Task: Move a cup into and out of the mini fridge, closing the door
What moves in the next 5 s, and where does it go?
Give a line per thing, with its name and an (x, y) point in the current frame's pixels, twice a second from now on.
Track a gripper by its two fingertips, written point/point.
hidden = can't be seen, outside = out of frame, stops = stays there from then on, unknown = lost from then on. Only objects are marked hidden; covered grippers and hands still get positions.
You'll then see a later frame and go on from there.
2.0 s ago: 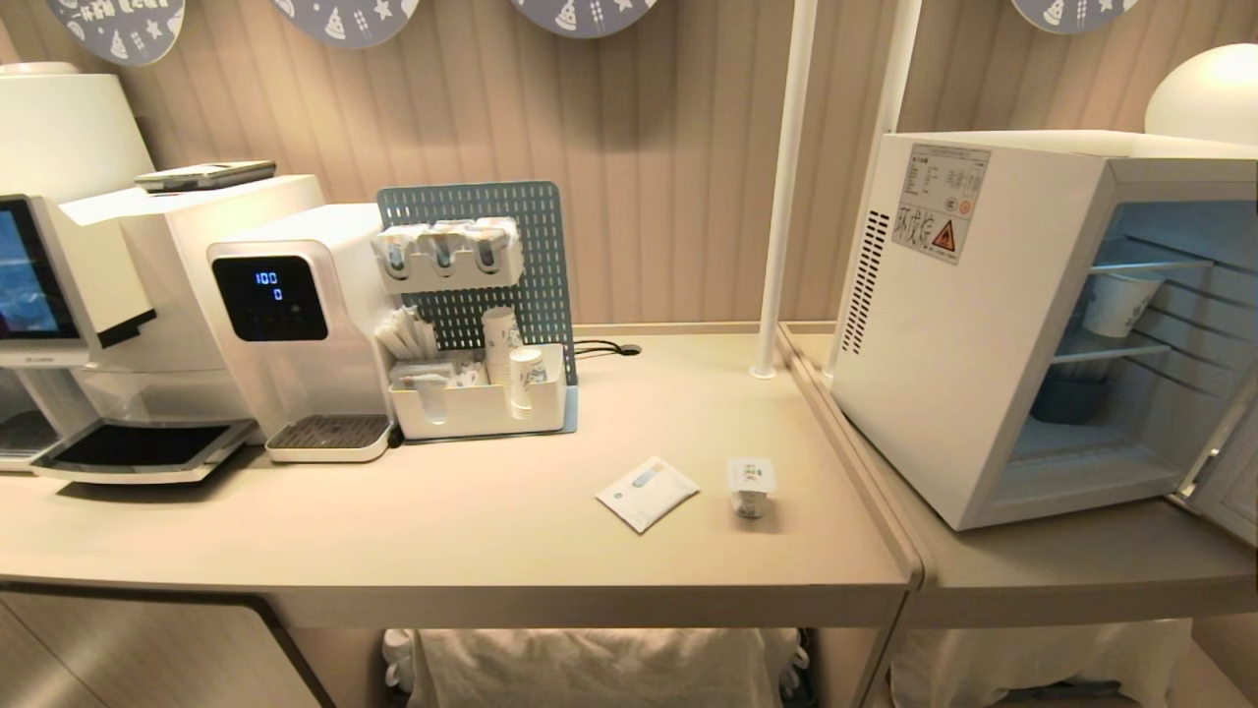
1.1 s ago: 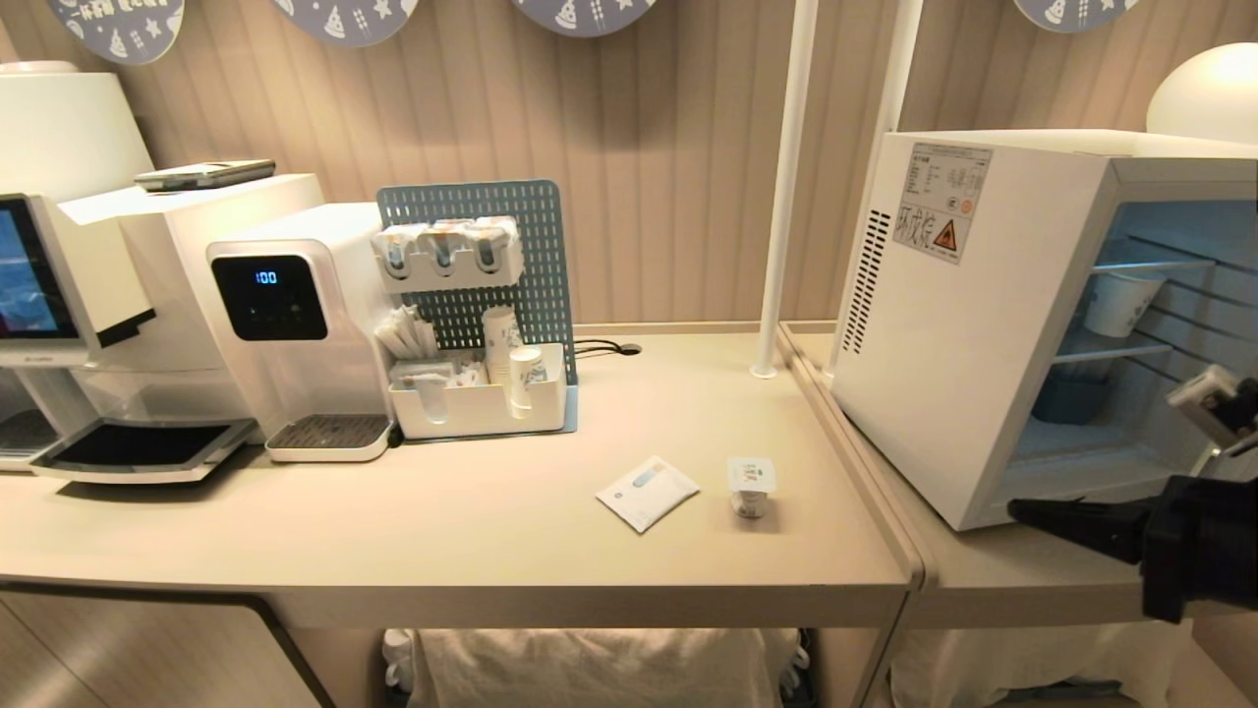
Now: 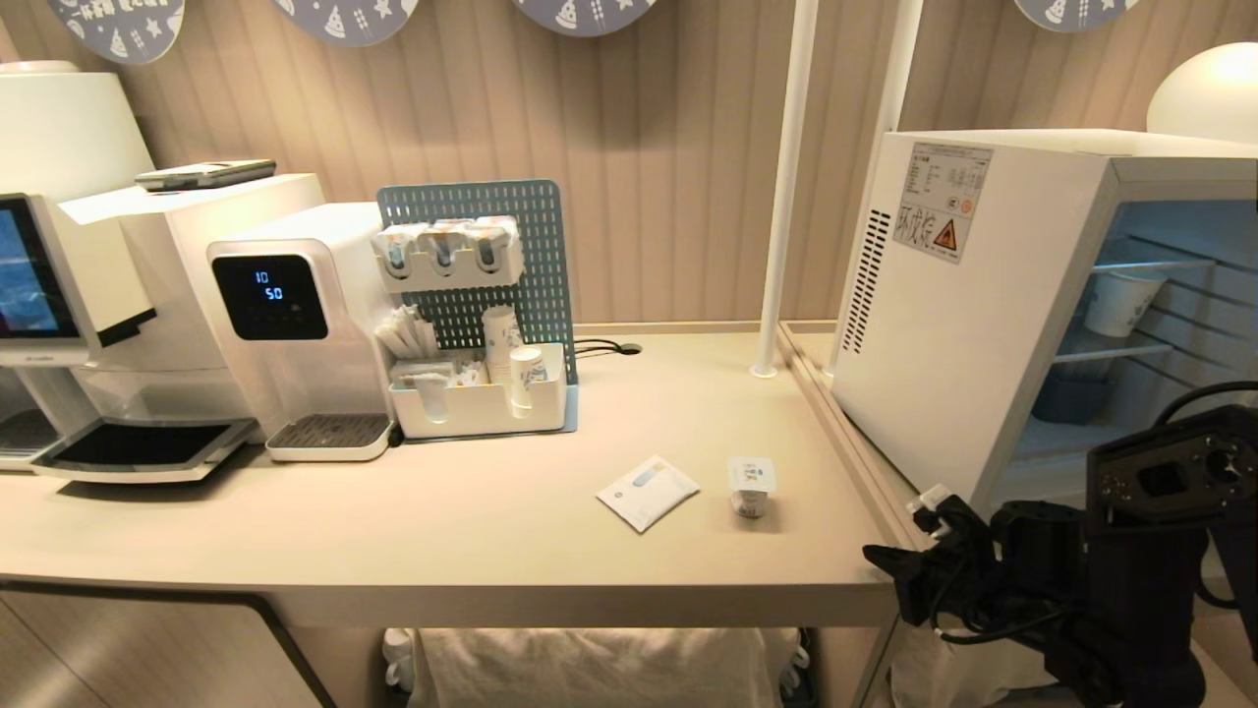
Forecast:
robot's right gripper: (870, 556)/(872, 555) (861, 550)/(863, 549) (831, 539)/(832, 538) (832, 550)/(833, 549) (849, 579)/(850, 578) (857, 583)/(858, 582) (854, 557)/(855, 556) (826, 552)/(827, 551) (796, 509)/(797, 509) (771, 491)/(772, 490) (778, 515)/(785, 509)

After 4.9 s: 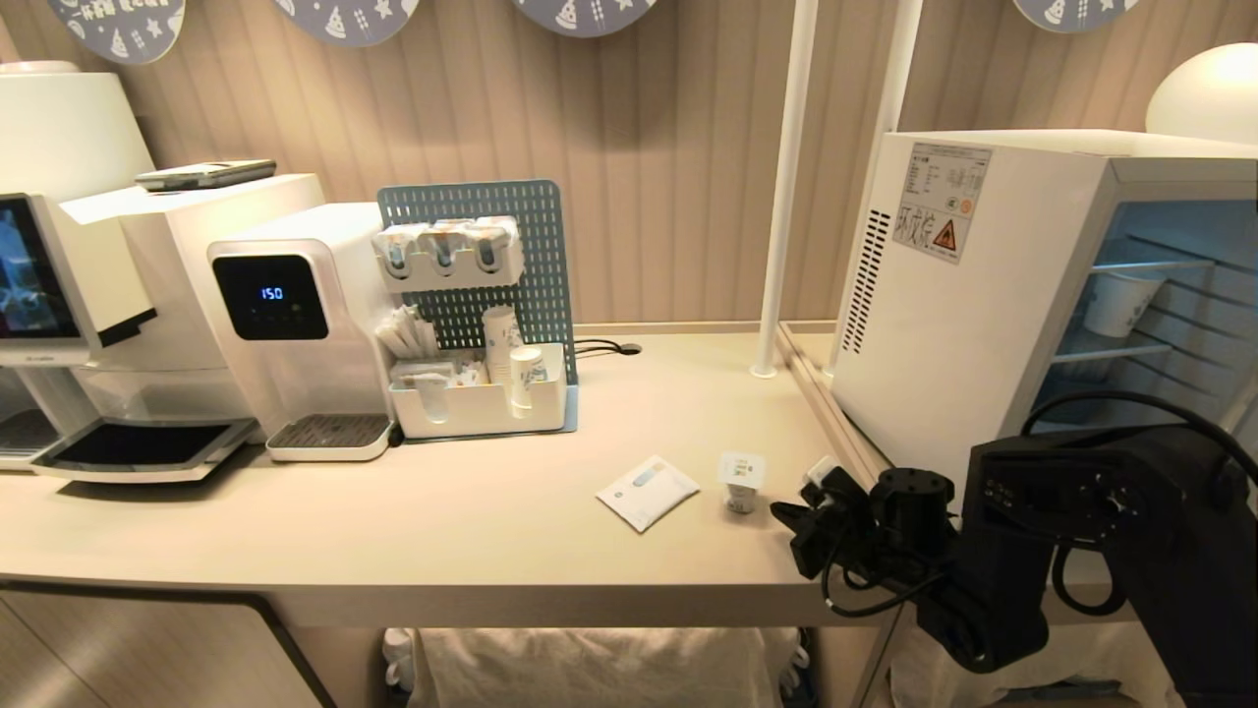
small sealed yogurt cup: (741, 482) (741, 482) (741, 482) (742, 480) (752, 479) (814, 465) (914, 443) (1077, 408) hidden hidden hidden
robot's right gripper: (777, 512)/(779, 510) (757, 521)/(788, 492) (737, 513)/(780, 476) (729, 507)/(774, 467) (743, 494)/(763, 476) (795, 486)/(817, 470) (898, 466)/(927, 450) (1038, 430)/(1082, 415) outside outside outside

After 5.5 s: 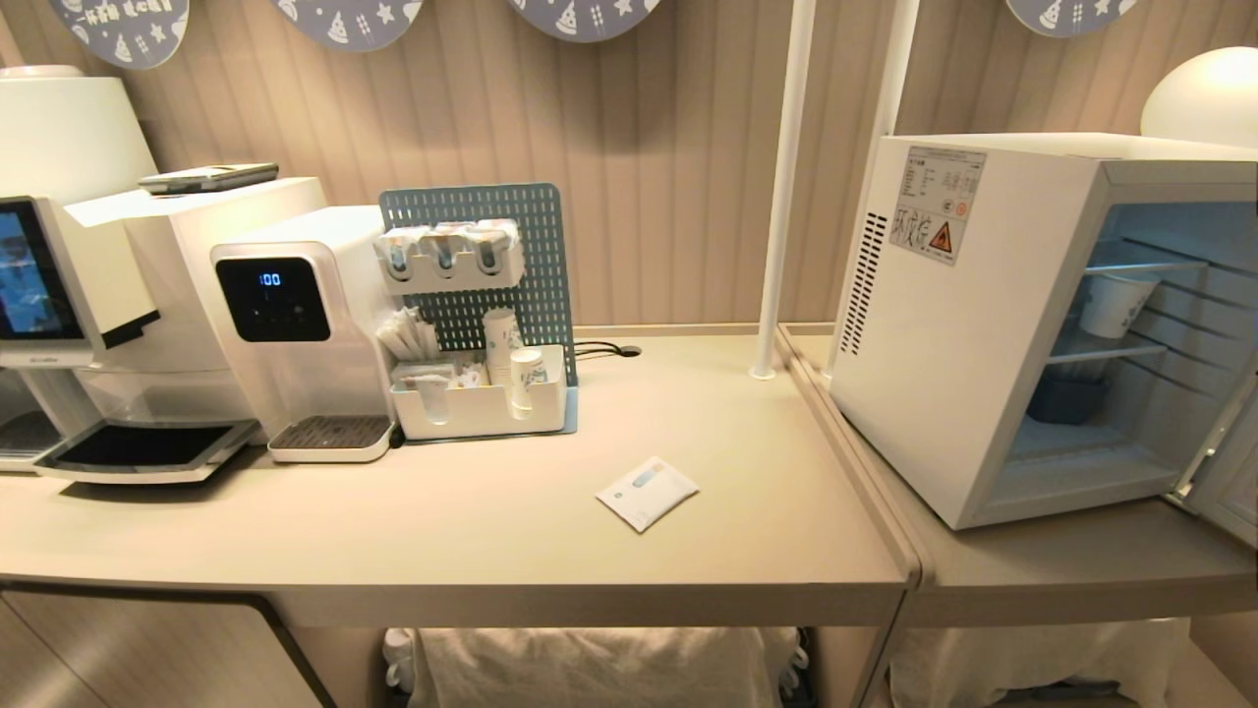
white mini fridge door with glass window: (1238, 468) (1238, 468) (1238, 468) (1236, 463) (1222, 439) (1209, 414) (1188, 407) (1160, 414) (1136, 421) stops

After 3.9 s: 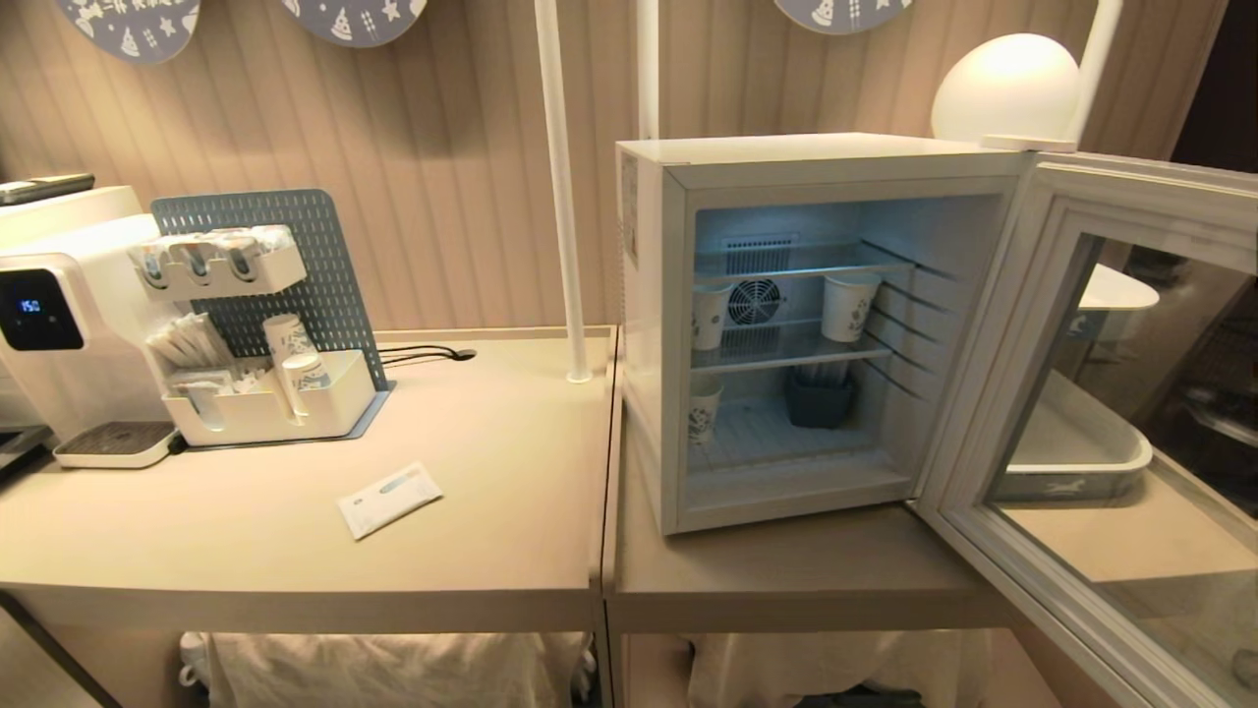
small sealed yogurt cup: hidden hidden hidden hidden hidden hidden (829, 351) (810, 335) (804, 328) stops
robot's right gripper: outside outside outside outside (1145, 524)/(1177, 506) (893, 433)/(920, 423) (819, 360)/(846, 354) (802, 342)/(828, 337) (794, 350)/(819, 346) (790, 355)/(836, 348) (792, 363)/(857, 353)

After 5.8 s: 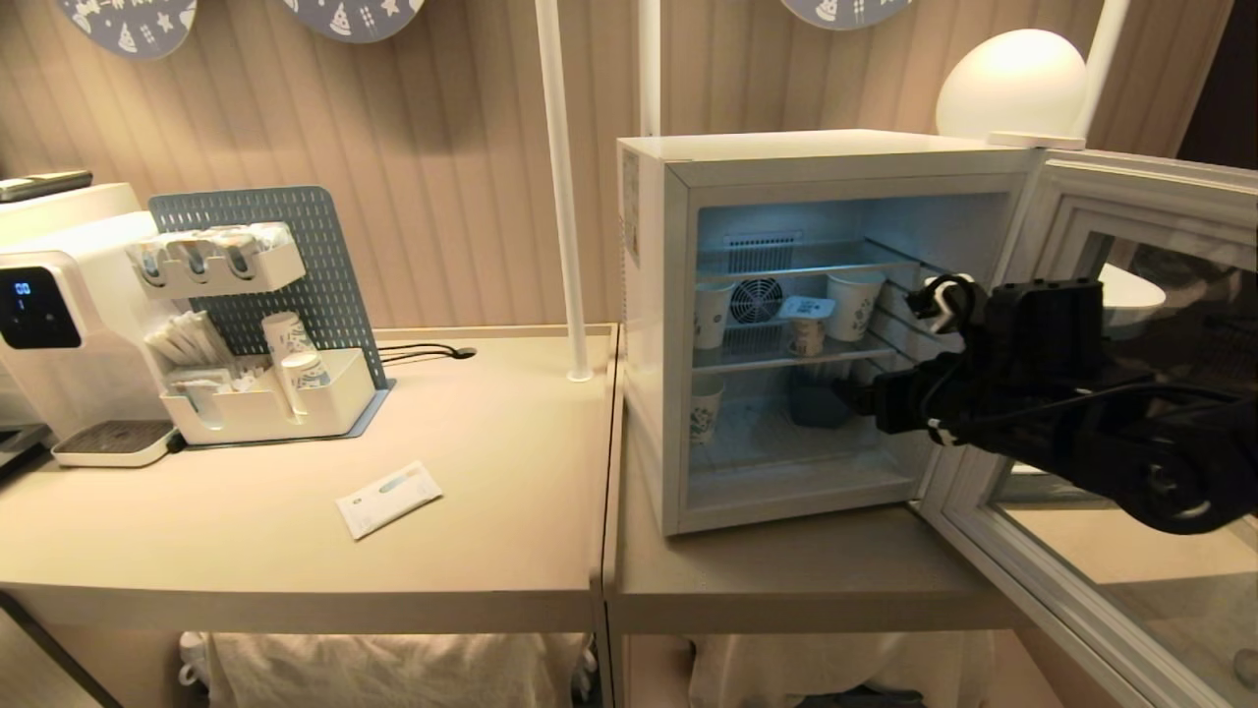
small sealed yogurt cup: (804, 326) (804, 326) (804, 326) (804, 326) (804, 326) (804, 326) (804, 326) (804, 326) (803, 324) (791, 320) (768, 314)
white mini fridge door with glass window: (1136, 421) (1136, 421) (1136, 421) (1136, 421) (1136, 421) (1136, 421) (1136, 421) (1136, 421) (1134, 419) (1123, 416) (1104, 413)
robot's right gripper: (839, 390)/(922, 374) (921, 379)/(928, 378) (1056, 383)/(1059, 382) outside outside outside outside outside stops

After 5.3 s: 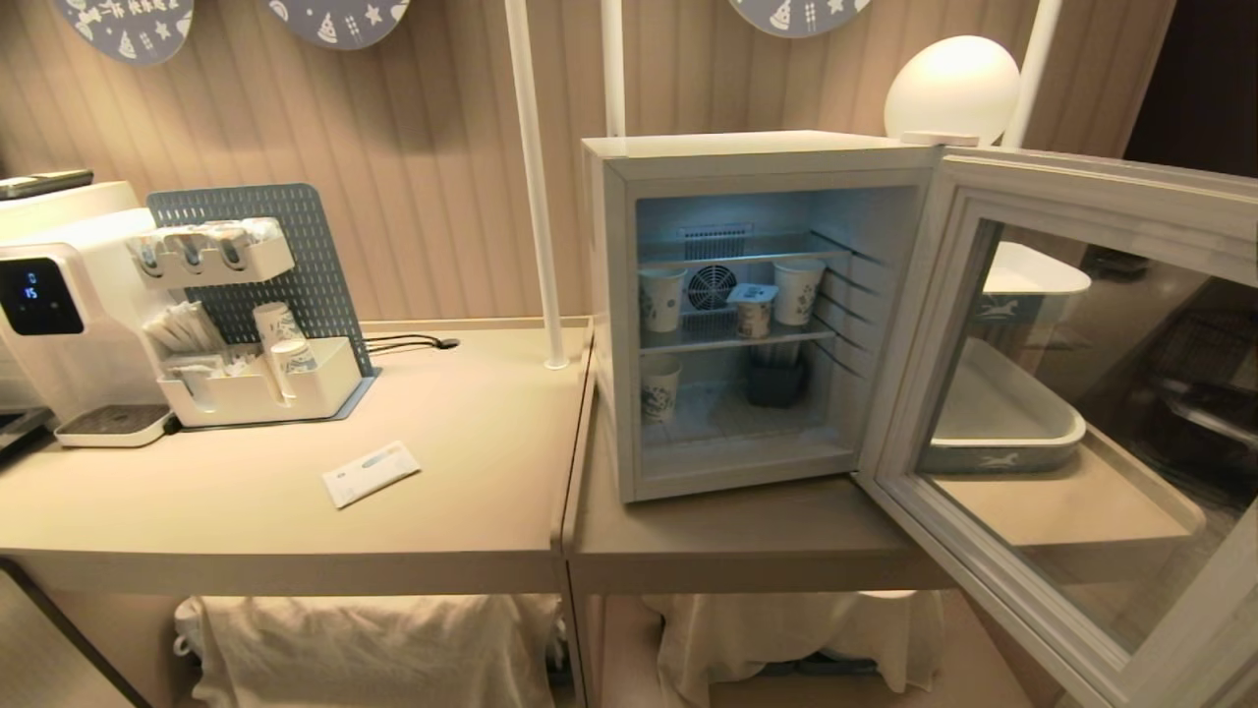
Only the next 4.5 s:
small sealed yogurt cup: (753, 311) (686, 312) (628, 313) (615, 314) (615, 315) (615, 315) (615, 315) (615, 315) hidden (615, 315)
white mini fridge door with glass window: (1091, 411) (1030, 415) (965, 421) (952, 424) (950, 425) (872, 433) (763, 442) (588, 382) (589, 354) (590, 346)
robot's right gripper: outside outside outside outside (1102, 367)/(1102, 368) (996, 446)/(995, 447) (790, 338)/(792, 338) (639, 328)/(641, 328) (580, 334)/(582, 334) (627, 305)/(629, 305)

